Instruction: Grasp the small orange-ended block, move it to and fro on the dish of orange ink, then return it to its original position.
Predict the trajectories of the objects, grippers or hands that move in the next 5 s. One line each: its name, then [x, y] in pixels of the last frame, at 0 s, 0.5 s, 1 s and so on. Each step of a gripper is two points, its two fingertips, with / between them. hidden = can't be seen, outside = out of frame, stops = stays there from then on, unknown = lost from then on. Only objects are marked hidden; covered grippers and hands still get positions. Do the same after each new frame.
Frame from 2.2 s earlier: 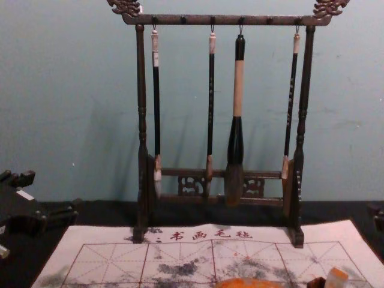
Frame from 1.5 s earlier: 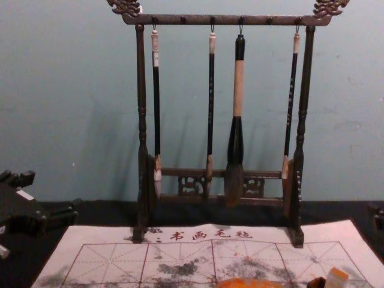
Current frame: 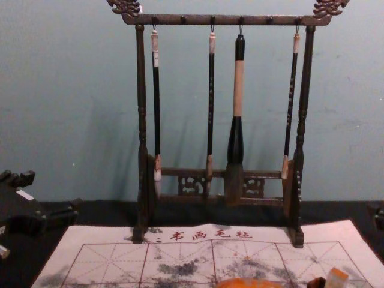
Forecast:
robot's right gripper: [374, 207]/outside [373, 195]/outside [356, 227]/outside [338, 278]/[369, 238] outside/[360, 255] outside/[357, 259] outside/[357, 258] [329, 287]/[352, 261] [338, 279]/[347, 269] [343, 276]/[346, 273] [343, 276]/[346, 273]

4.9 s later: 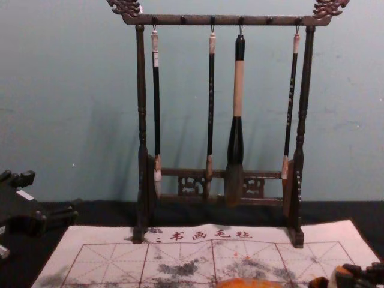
small orange-ended block: [337, 283] [335, 280] [333, 251] [313, 247] [282, 265] [252, 282] [249, 279] [254, 276] [267, 272] [271, 274] [268, 279]
robot's right gripper: [343, 276]/[346, 273] [343, 269]/[346, 266] [347, 235]/[350, 231] [317, 229]/[320, 226] [277, 270]/[280, 265] [255, 273]/[257, 268] [248, 270]/[251, 266] [254, 264]/[257, 259] [271, 255]/[274, 251] [278, 262]/[281, 257] [272, 269]/[274, 264]

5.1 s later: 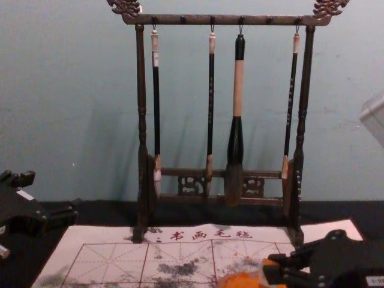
small orange-ended block: [268, 280] [254, 279] [254, 273] [264, 267] [269, 269] [264, 272] [255, 271] [262, 265] [271, 267] [264, 272] [259, 270]
robot's right gripper: [270, 269]/[272, 264] [256, 267]/[259, 263] [254, 256]/[257, 252] [265, 249]/[267, 245] [274, 251]/[277, 247] [266, 256]/[269, 251] [255, 253]/[257, 249] [265, 244]/[267, 241] [275, 248]/[278, 244] [265, 255]/[268, 251] [259, 252]/[261, 248]

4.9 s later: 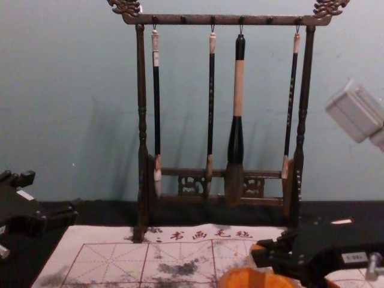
small orange-ended block: [257, 271] [268, 264] [287, 252] [308, 240] [325, 249] [336, 263] [333, 270] [330, 276] [328, 280] [329, 279] [333, 279]
robot's right gripper: [258, 254]/[261, 250] [269, 244]/[271, 240] [280, 240]/[282, 236] [309, 218]/[312, 214] [338, 227]/[341, 224] [342, 245]/[345, 241] [338, 258]/[341, 255] [335, 265]/[338, 261] [333, 268]/[336, 265] [332, 269]/[336, 263] [322, 277]/[339, 255]

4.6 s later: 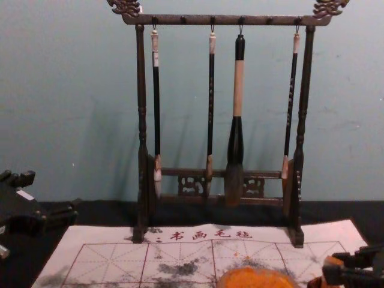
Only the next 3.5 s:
small orange-ended block: [329, 278] [334, 279] [340, 280] [343, 281] stops
robot's right gripper: [330, 270]/[336, 262] [321, 279]/[340, 254] [319, 284]/[345, 250] [321, 235]/[352, 204] outside outside stops

